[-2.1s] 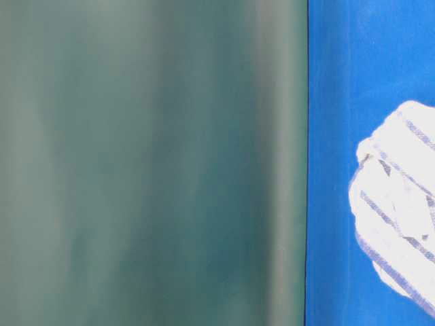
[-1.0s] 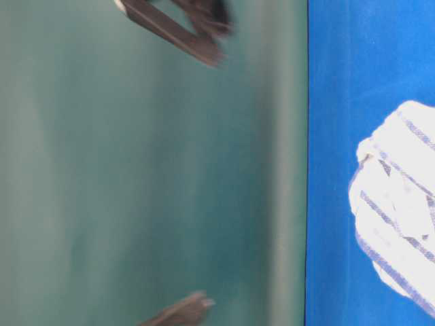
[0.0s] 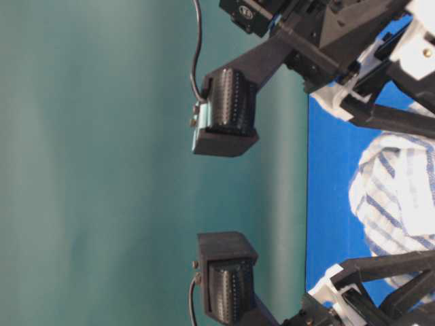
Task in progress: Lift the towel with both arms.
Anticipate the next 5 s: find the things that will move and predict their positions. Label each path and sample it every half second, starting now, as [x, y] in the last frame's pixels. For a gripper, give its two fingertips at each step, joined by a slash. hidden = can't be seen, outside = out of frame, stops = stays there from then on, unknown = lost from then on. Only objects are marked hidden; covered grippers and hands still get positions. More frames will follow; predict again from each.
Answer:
white towel with blue stripes: [404, 204] [404, 201] [335, 215] [163, 208] [151, 183] [371, 112] [401, 102] [401, 102] [401, 102] [401, 105] [335, 125]
left gripper: [434, 132]/[434, 122] [434, 136]/[434, 133] [310, 134]/[313, 130] [97, 124]/[99, 119] outside [2, 103]/[4, 99] [82, 94]/[88, 88] [283, 73]/[310, 51] [420, 69]/[424, 50] [434, 71]/[434, 64] [324, 86]/[325, 82]
right gripper: [434, 257]/[434, 273] [429, 259]/[434, 265] [290, 273]/[294, 278] [78, 283]/[83, 288] outside [0, 260]/[0, 266] [84, 248]/[89, 256] [276, 213]/[307, 225] [410, 203]/[423, 215] [425, 198]/[434, 207] [331, 219]/[339, 227]

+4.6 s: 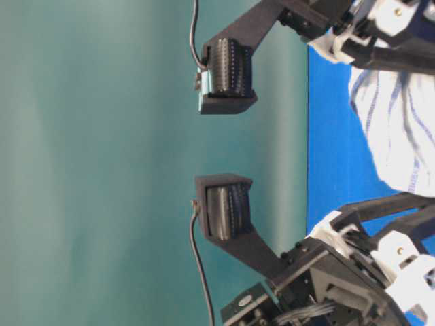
white towel with blue stripes: [401, 106] [324, 128] [247, 151] [163, 162] [73, 166] [230, 176] [350, 158] [398, 151] [398, 151] [398, 151] [393, 156]
left gripper: [434, 71]/[434, 67] [306, 89]/[308, 84] [178, 106]/[181, 102] outside outside outside [67, 107]/[73, 102] [205, 95]/[228, 82] [379, 91]/[393, 75] [434, 96]/[434, 82] [411, 101]/[412, 92]
right gripper: [425, 198]/[434, 206] [316, 223]/[323, 230] [207, 248]/[212, 255] outside outside [10, 265]/[15, 272] [85, 269]/[83, 296] [248, 265]/[273, 305] [395, 258]/[412, 305] [434, 257]/[434, 301] [414, 267]/[415, 297]

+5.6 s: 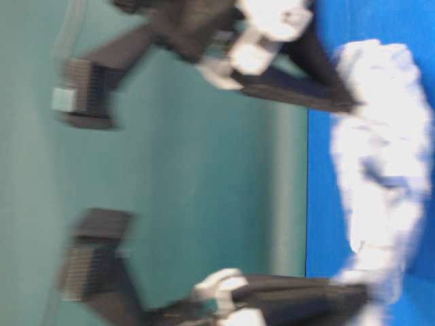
white towel with blue stripes: [382, 170] [236, 191] [128, 203] [121, 207] [228, 185] [396, 153] [396, 153] [396, 153] [398, 153] [400, 157] [351, 171]
left gripper: [353, 111]/[358, 106] [195, 115]/[200, 111] outside outside outside outside [183, 99]/[202, 86] [363, 102]/[396, 87] [427, 112]/[434, 98] [434, 116]/[434, 109] [298, 134]/[301, 129]
right gripper: [364, 289]/[368, 295] [228, 284]/[231, 290] outside outside outside outside [221, 274]/[240, 303] [372, 259]/[405, 285] [424, 234]/[434, 257] [431, 245]/[434, 255] [314, 274]/[317, 280]

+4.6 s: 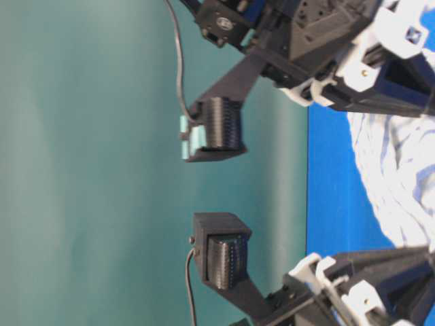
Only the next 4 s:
white towel with blue stripes: [401, 158] [337, 175] [208, 193] [122, 192] [97, 190] [331, 202] [401, 205] stops
left gripper: [434, 117]/[434, 112] [259, 138]/[263, 134] [77, 144]/[81, 139] outside outside outside [34, 120]/[39, 112] [161, 114]/[176, 103] [264, 109]/[287, 96]
right gripper: [431, 251]/[434, 257] [280, 281]/[284, 286] [91, 291]/[94, 297] outside outside outside [92, 292]/[80, 325] [195, 293]/[203, 323] [278, 293]/[303, 322]

